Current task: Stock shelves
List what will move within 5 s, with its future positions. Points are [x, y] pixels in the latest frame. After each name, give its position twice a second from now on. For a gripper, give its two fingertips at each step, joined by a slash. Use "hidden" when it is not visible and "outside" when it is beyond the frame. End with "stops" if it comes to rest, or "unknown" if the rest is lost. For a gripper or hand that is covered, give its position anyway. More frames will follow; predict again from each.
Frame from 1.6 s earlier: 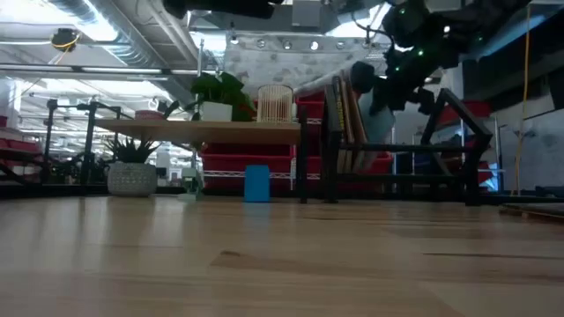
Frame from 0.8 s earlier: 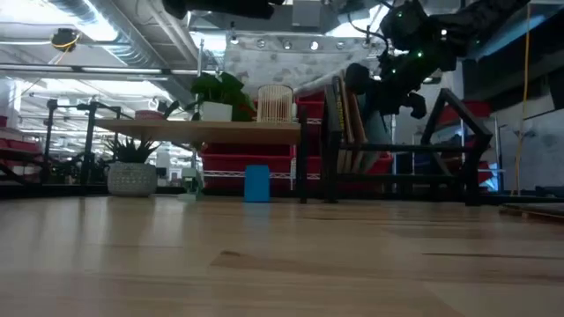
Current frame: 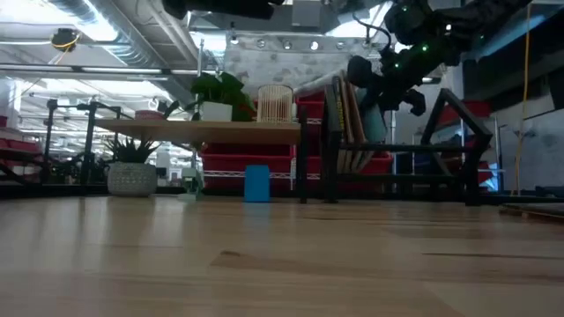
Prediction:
light blue book: [368, 128] [362, 128] [357, 128] [353, 127] [353, 127] [353, 126] stops
bundle of thin books: [347, 125] [343, 124] [338, 124] stops
right gripper: [358, 108]/[362, 112] [352, 102]/[362, 108] [347, 95]/[362, 104] [346, 99]/[362, 108] [353, 118]/[364, 124] [360, 136]/[367, 141] [369, 136]/[374, 140] [381, 124]/[386, 128] [393, 136]/[398, 139] [402, 176]/[408, 177] [406, 176]/[412, 176]

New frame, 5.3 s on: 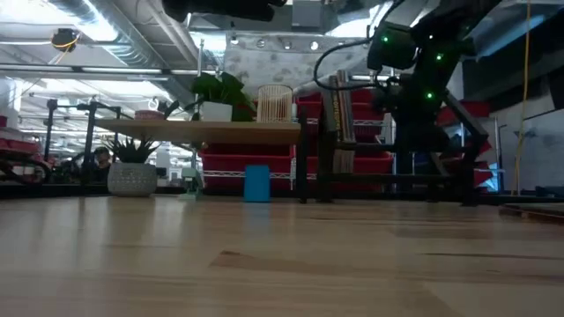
dark illustrated book with tan back: [542, 208] [542, 208] [540, 208] [537, 209] [535, 209] [479, 217] [423, 227] [422, 225] [428, 221] [434, 217] [441, 214]
purple illustrated book with orange back: [542, 215] [542, 215] [540, 215] [537, 216] [535, 216] [477, 227] [419, 240] [420, 239] [428, 235] [436, 231] [443, 227]
left gripper: [272, 17]/[285, 3] [272, 18]/[284, 3] [269, 19]/[282, 5] [267, 21]/[279, 6] [264, 22]/[276, 8] [267, 24]/[280, 10] [276, 41]/[289, 25] [314, 115]/[325, 99] [350, 150]/[361, 138] [386, 186]/[396, 177] [406, 202]/[416, 192]
right gripper: [409, 175]/[415, 176] [416, 174]/[422, 175] outside outside outside [488, 188]/[500, 194] [385, 153]/[393, 159] [456, 220]/[474, 234] [452, 203]/[484, 238] [448, 186]/[494, 242] [447, 173]/[493, 228]

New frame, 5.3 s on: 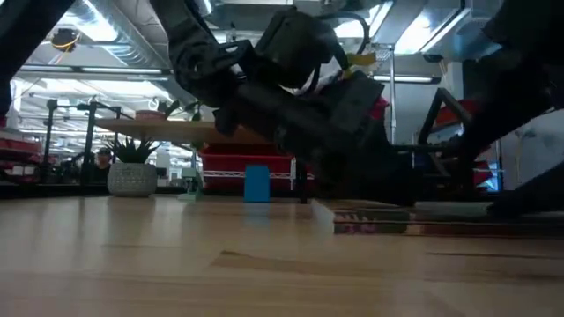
dark illustrated book with tan back: [445, 211] [445, 212] [445, 213] [444, 210] [442, 200] [438, 186] [455, 131] [451, 62] [439, 44] [397, 60] [368, 117]
left gripper: [411, 203]/[422, 193] [409, 204]/[420, 196] [407, 204]/[419, 199] [405, 204]/[417, 201] [402, 204]/[415, 200] [401, 203]/[414, 199] [362, 108]/[373, 100] [277, 26]/[288, 16] [178, 77]/[185, 69] [183, 85]/[191, 78] [184, 85]/[192, 78]
right gripper: [448, 167]/[489, 211] [452, 171]/[497, 220] [456, 174]/[505, 229] [455, 173]/[504, 226] [447, 164]/[491, 207] [458, 161]/[497, 191] [474, 103]/[494, 117] [451, 29]/[455, 33] [426, 21]/[431, 25] [389, 41]/[393, 44] [360, 100]/[364, 105]

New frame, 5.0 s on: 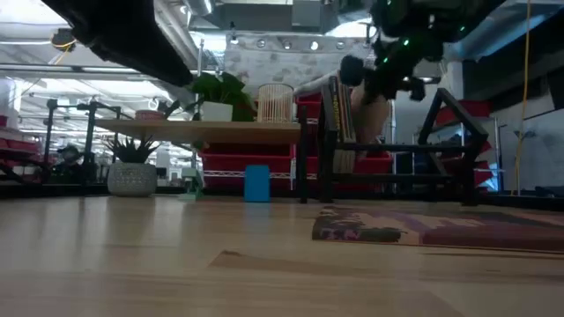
dark illustrated book with tan back: [368, 117] [366, 128] [367, 129] [369, 129] [367, 129] [364, 129] [362, 128] [360, 128] [360, 127] stops
right gripper: [360, 100]/[364, 105] [353, 114]/[358, 118] [353, 119]/[358, 123] [353, 120]/[358, 124] [351, 117]/[356, 121] [348, 114]/[355, 118] [348, 111]/[361, 117] [350, 107]/[368, 114] [352, 107]/[367, 112] [354, 115]/[365, 119] [356, 124]/[363, 127]

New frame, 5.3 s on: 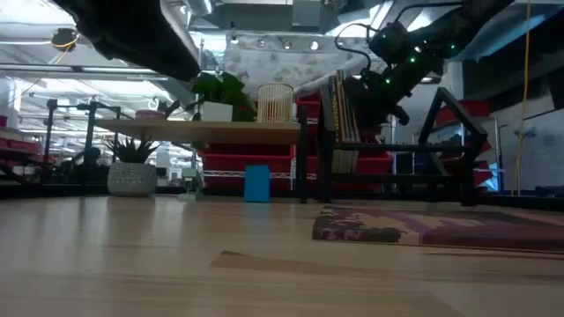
purple illustrated book with orange back: [445, 228] [445, 228] [445, 228] [445, 228] [446, 229] [449, 232] [448, 226] [446, 216] [444, 217] [441, 228] [440, 232]
left gripper: [191, 80]/[199, 71] [191, 80]/[199, 71] [203, 68]/[212, 55] [279, 67]/[291, 49] [350, 114]/[366, 98] [393, 184]/[413, 173] [412, 210]/[433, 199] [413, 207]/[436, 193] [404, 208]/[426, 196] [387, 212]/[408, 206] [381, 214]/[400, 210]
right gripper: [357, 129]/[362, 131] [369, 89]/[374, 92] outside outside outside [498, 188]/[506, 195] [488, 178]/[515, 192] [472, 161]/[529, 189] [476, 164]/[527, 189] [493, 180]/[514, 192] [494, 173]/[503, 180]

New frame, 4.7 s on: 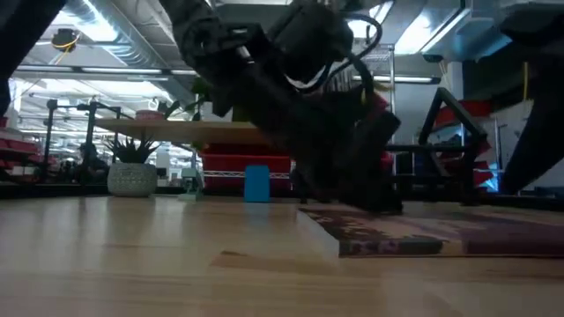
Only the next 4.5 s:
purple illustrated book with orange back: [441, 232] [439, 232] [434, 203] [432, 221] [434, 227] [438, 217] [448, 149] [466, 122] [476, 100] [469, 93]
left gripper: [381, 214]/[401, 210] [381, 214]/[400, 210] [375, 207]/[394, 202] [389, 212]/[414, 208] [381, 210]/[417, 209] [375, 208]/[418, 210] [370, 200]/[409, 199] [348, 160]/[372, 154] [337, 80]/[346, 71] [373, 62]/[368, 64]
right gripper: [500, 187]/[509, 194] [491, 164]/[499, 171] [467, 116]/[511, 180] [495, 139]/[561, 217] [499, 155]/[533, 193] [495, 157]/[505, 177] [471, 114]/[483, 191] outside [552, 113]/[557, 122] [536, 100]/[541, 108]

